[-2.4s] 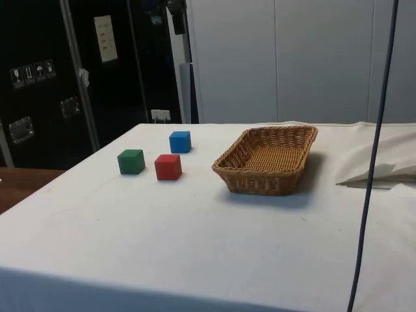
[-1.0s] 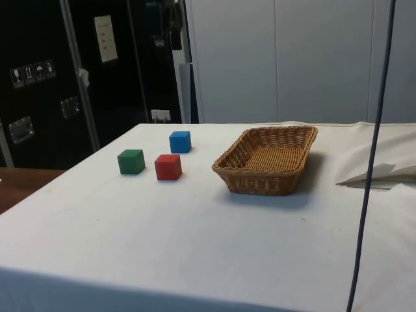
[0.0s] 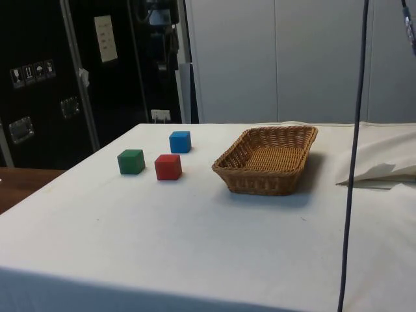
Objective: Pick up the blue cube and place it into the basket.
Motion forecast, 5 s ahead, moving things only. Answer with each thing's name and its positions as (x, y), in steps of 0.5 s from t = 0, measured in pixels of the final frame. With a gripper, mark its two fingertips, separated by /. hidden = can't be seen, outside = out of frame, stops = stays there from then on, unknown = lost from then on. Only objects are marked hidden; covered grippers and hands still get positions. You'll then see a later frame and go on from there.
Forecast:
robot gripper: (164, 79)/(174, 70) (162, 87)/(172, 77) (161, 96)/(170, 84) (164, 105)/(174, 95) (171, 116)/(179, 106) (174, 124)/(183, 114) (175, 130)/(184, 120) (174, 136)/(183, 127) (172, 145)/(183, 135) (175, 150)/(184, 140) (178, 147)/(183, 139)

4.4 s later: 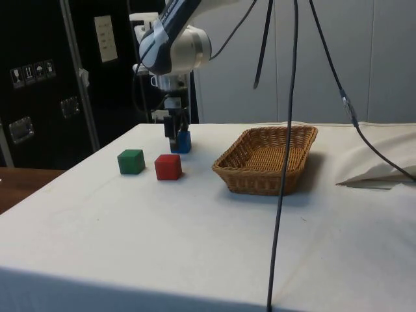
blue cube: (180, 142) (179, 142) (181, 128) (183, 114) (186, 96) (190, 77) (198, 64) (204, 60) (211, 58) (222, 54) (238, 52)
robot gripper: (174, 150)/(185, 140) (177, 150)/(183, 142) (179, 136)/(184, 129) (180, 121)/(185, 115) (184, 102)/(189, 97) (188, 83)/(193, 78) (196, 70)/(200, 66) (203, 66)/(207, 62) (209, 63)/(213, 59) (220, 59)/(224, 55) (236, 57)/(240, 53)

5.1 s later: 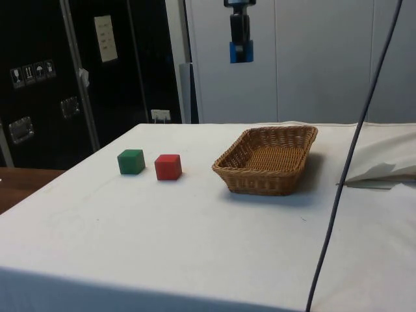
blue cube: (241, 52) (257, 49) (265, 48) (270, 50) (270, 63) (269, 80) (268, 100) (265, 121) (264, 140) (265, 153) (265, 159)
robot gripper: (240, 57)/(244, 53) (256, 55)/(259, 51) (263, 54)/(267, 50) (268, 55)/(272, 51) (268, 70)/(272, 65) (268, 87)/(271, 81) (266, 109)/(270, 102) (263, 131)/(268, 122) (261, 150)/(267, 141) (261, 164)/(267, 153) (259, 170)/(269, 157)

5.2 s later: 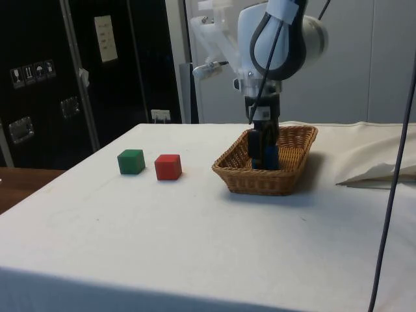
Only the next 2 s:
robot gripper: (257, 170)/(271, 155) (254, 155)/(267, 144) (242, 136)/(255, 126) (221, 127)/(236, 117) (201, 117)/(216, 108)

